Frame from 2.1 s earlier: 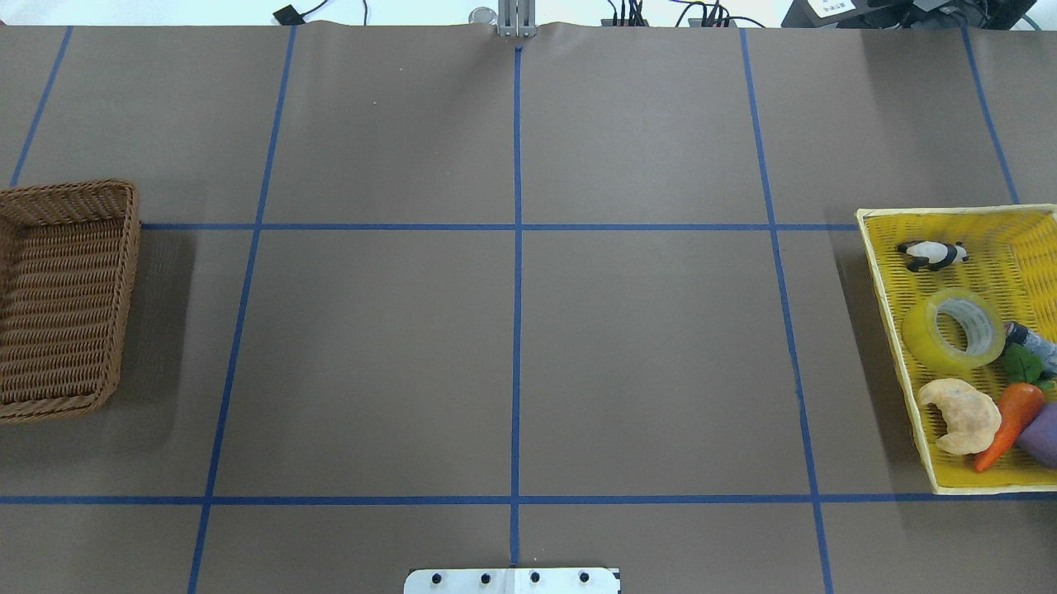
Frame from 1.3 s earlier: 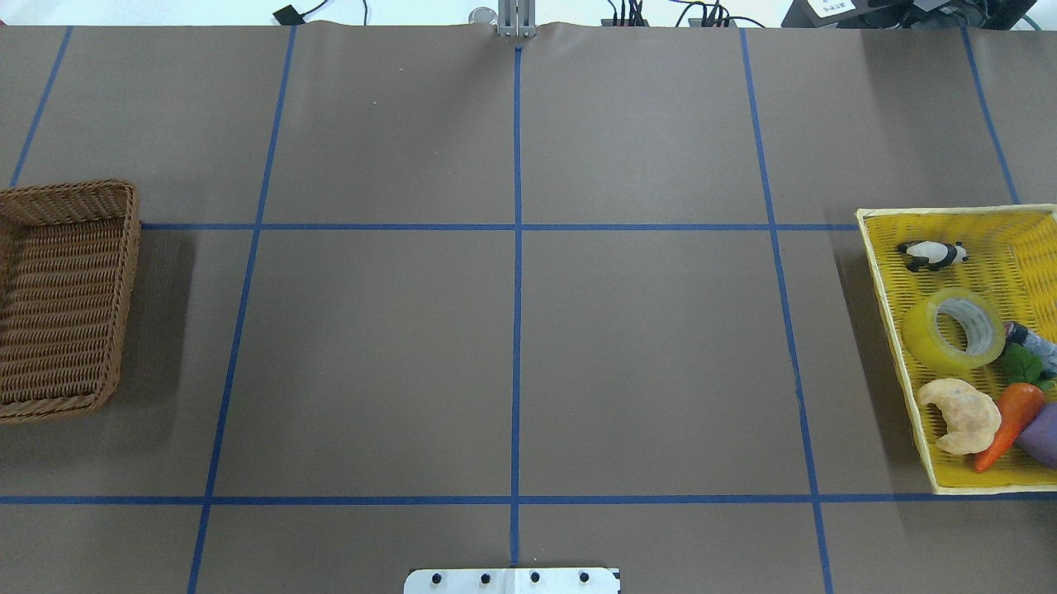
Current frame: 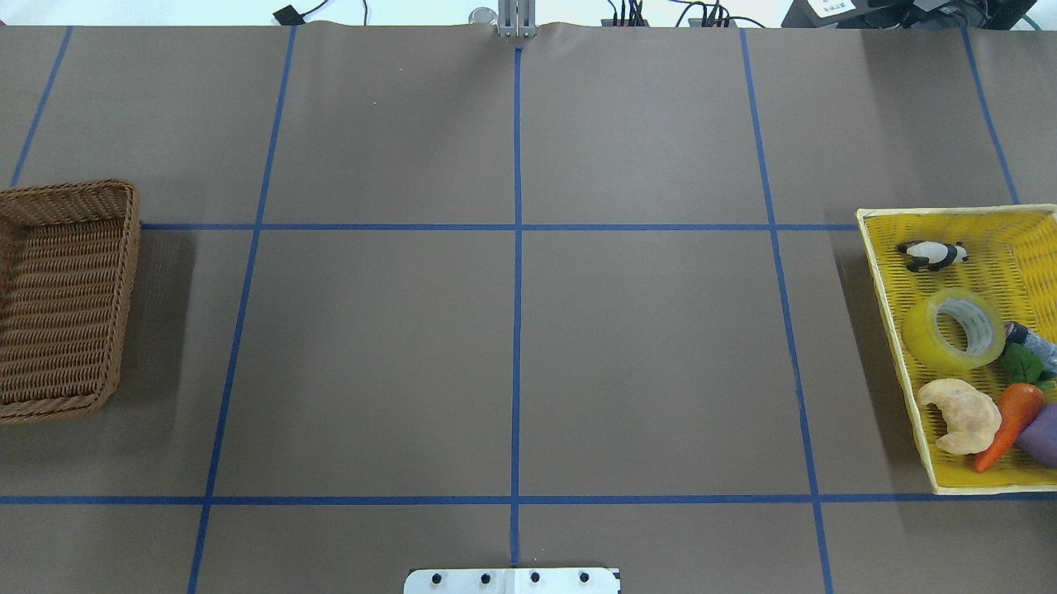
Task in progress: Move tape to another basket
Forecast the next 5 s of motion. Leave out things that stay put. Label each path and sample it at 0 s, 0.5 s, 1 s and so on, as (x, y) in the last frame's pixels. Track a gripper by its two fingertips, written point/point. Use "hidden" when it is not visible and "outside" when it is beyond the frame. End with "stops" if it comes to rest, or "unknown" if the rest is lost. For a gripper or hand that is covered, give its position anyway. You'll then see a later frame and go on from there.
yellow tape roll: (953, 330) (953, 330) (953, 330) (953, 330) (950, 319) (941, 289) (886, 253) (773, 210) (725, 214) (726, 223) (775, 184)
robot's left gripper: outside outside outside outside outside outside outside outside/(26, 151) (84, 167)/(133, 138) (160, 183)/(204, 149) (201, 182)/(245, 141)
robot's right gripper: outside (1051, 229)/outside (981, 285)/(1031, 266) (961, 315)/(1008, 295) (951, 319)/(987, 303) (961, 304)/(971, 300) (926, 239)/(938, 237) (793, 218)/(804, 220) (738, 228)/(748, 232) (742, 240)/(749, 246) (766, 214)/(766, 225)

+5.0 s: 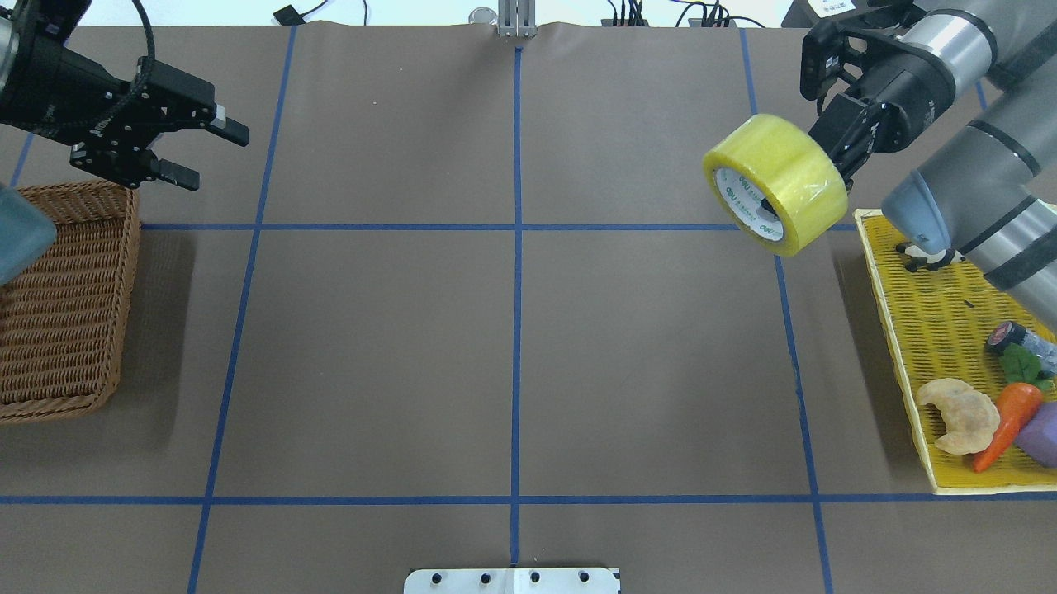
yellow tape roll: (776, 183) (750, 99) (664, 68) (578, 76) (527, 103) (502, 127) (476, 146) (463, 159) (450, 172) (431, 184) (403, 194)
robot's left gripper: (201, 181)/(246, 141) (240, 182)/(286, 135) (319, 185)/(361, 124) (377, 171)/(398, 91) (391, 150)/(390, 55) (429, 172)/(420, 74) (438, 175)/(428, 80) (440, 172)/(431, 83) (447, 156)/(442, 103) (444, 144)/(441, 121) (406, 158)/(402, 136)
robot's right gripper: (767, 212)/(766, 223) (739, 132)/(735, 148) (645, 103)/(642, 121) (564, 106)/(563, 123) (517, 146)/(517, 162) (485, 170)/(486, 186) (469, 186)/(470, 201) (449, 201)/(451, 216) (443, 210)/(445, 225) (433, 179)/(442, 229) (473, 184)/(481, 251)

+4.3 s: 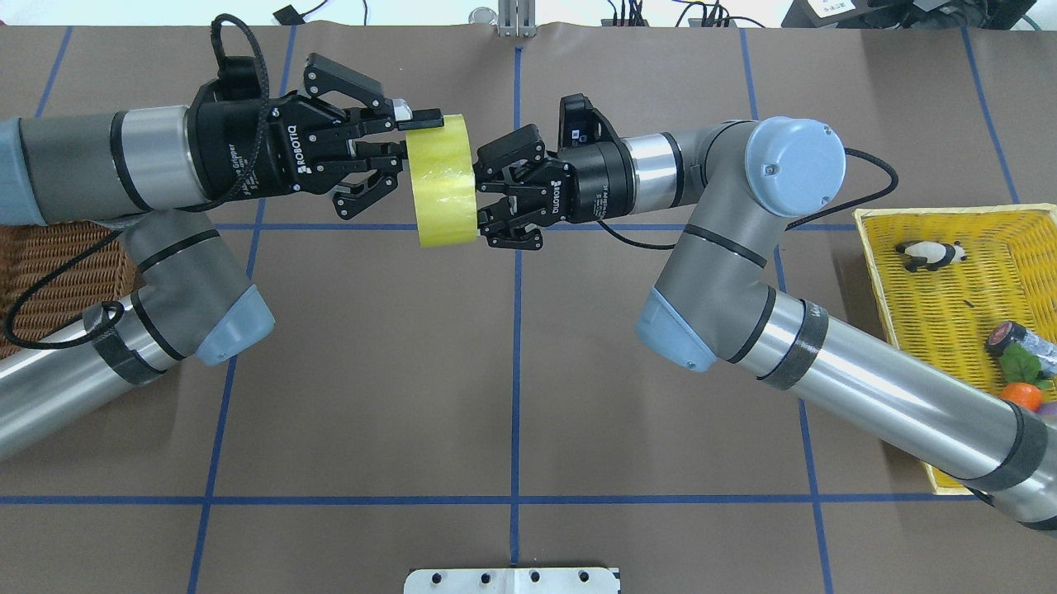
yellow tape roll: (441, 180) (413, 190) (386, 201) (353, 213) (319, 223) (273, 221) (251, 215) (170, 235) (81, 258) (15, 276) (0, 287)
robot's left gripper: (446, 143)/(444, 120) (422, 151)/(419, 129) (393, 164)/(389, 143) (358, 189)/(355, 174) (327, 208)/(328, 198) (286, 207)/(288, 197) (243, 191)/(245, 181) (163, 221)/(166, 212) (83, 248)/(87, 239) (30, 262)/(36, 255) (15, 275)/(24, 271)
robot's right gripper: (433, 192)/(438, 224) (455, 176)/(464, 244) (510, 185)/(521, 247) (595, 166)/(606, 209) (702, 132)/(713, 169) (781, 132)/(801, 178) (818, 148)/(853, 196) (898, 162)/(947, 190) (945, 170)/(1000, 182) (975, 173)/(1032, 177) (992, 169)/(1049, 167)

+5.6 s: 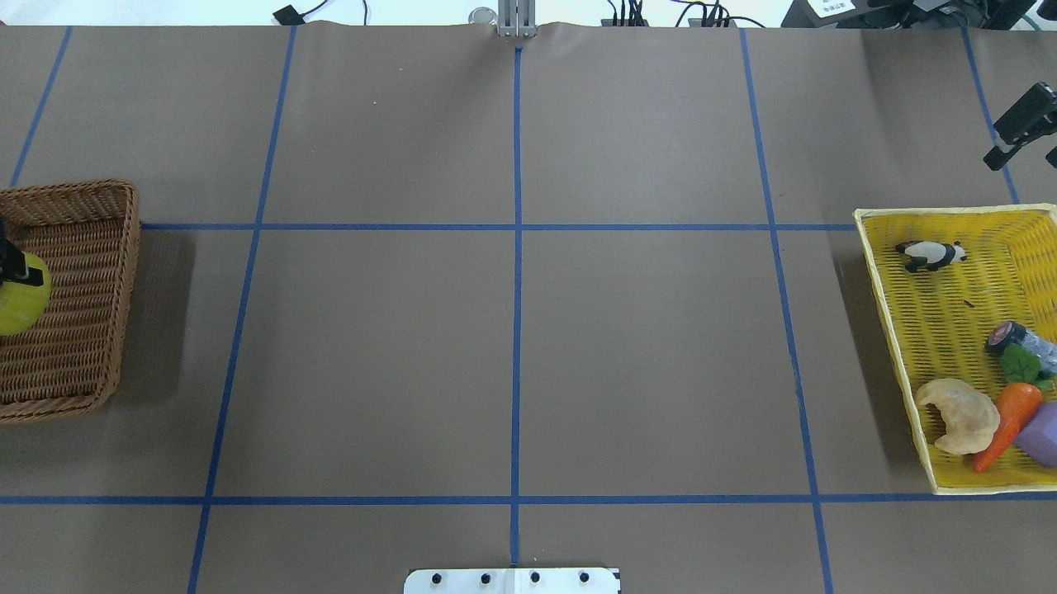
yellow tape roll: (8, 294) (15, 301) (23, 306) (34, 308) (44, 309) stops
robot's left gripper: (29, 281)/(42, 277) (35, 298)/(50, 295) (55, 305)/(70, 303) (65, 306)/(79, 304) (39, 306)/(94, 299) (26, 290)/(88, 284) outside/(17, 261) outside outside outside/(3, 255) outside/(11, 247)
robot's right gripper: (993, 168)/(1050, 165) (992, 169)/(1049, 167) (990, 168)/(1047, 166) (990, 168)/(1047, 166) (990, 168)/(1047, 166) (992, 161)/(1050, 156) (1032, 177)/outside outside outside stops

